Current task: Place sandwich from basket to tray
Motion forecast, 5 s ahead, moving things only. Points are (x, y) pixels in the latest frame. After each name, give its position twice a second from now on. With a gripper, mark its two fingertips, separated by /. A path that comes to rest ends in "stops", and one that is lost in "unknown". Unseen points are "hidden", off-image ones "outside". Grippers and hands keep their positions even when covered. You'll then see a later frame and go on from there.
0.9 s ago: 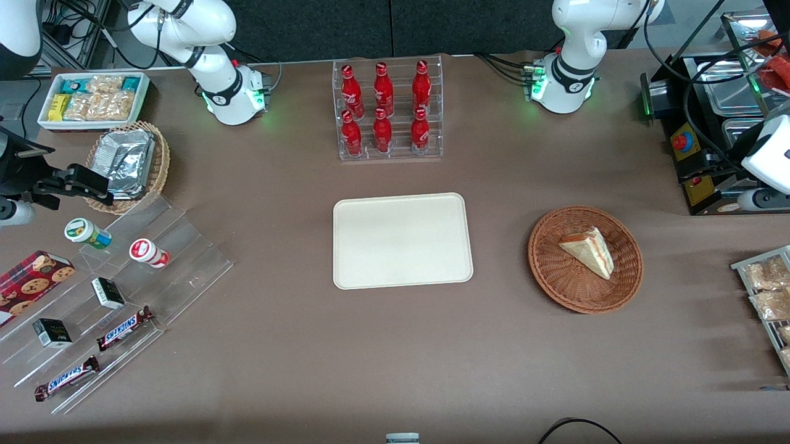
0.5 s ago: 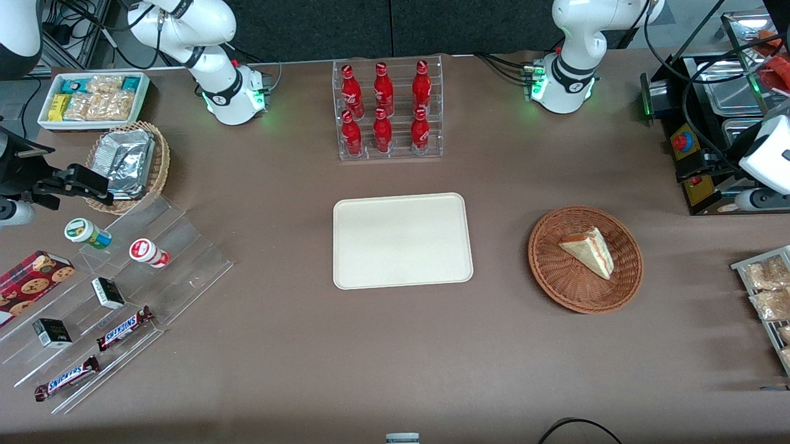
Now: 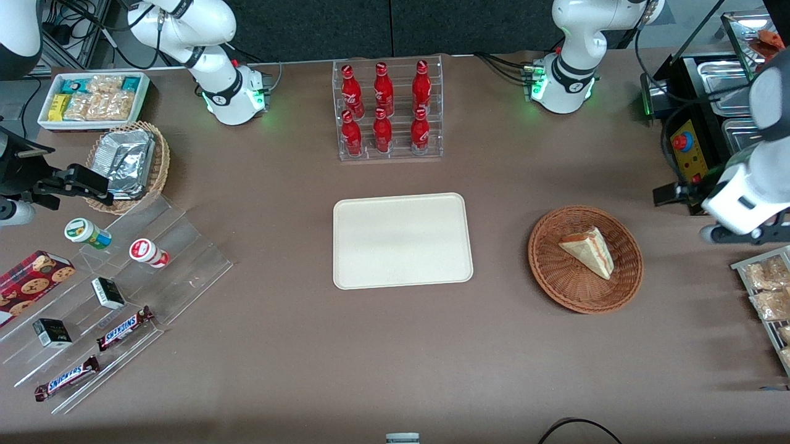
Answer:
triangular sandwich: (589, 250) (589, 250) (589, 250) (589, 250) (589, 250) (589, 250) (589, 250) (589, 250) (589, 251) (590, 243) (524, 242)
gripper: (659, 200)/(708, 198) (640, 224)/(685, 221) (619, 246)/(657, 235) (582, 263)/(614, 245) (580, 266)/(610, 248) (586, 265)/(612, 243) (588, 258)/(609, 233) (585, 253)/(604, 228) (587, 247)/(595, 236) (593, 233)/(597, 229) (520, 220)/(525, 217)

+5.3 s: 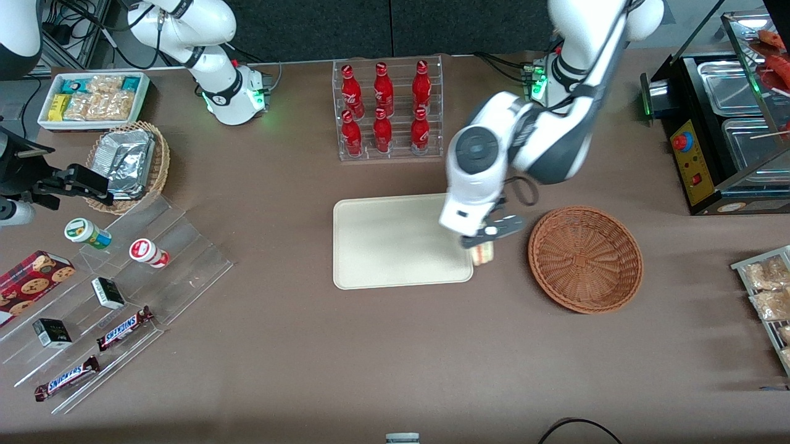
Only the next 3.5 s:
triangular sandwich: (480, 243) (429, 239) (405, 233) stops
gripper: (473, 220)/(479, 218) (425, 221)/(430, 220) (404, 217)/(409, 216) (395, 215)/(409, 213) (397, 218)/(432, 210) (480, 203)/(522, 189) (584, 184)/(633, 178) (656, 159)/(708, 159)

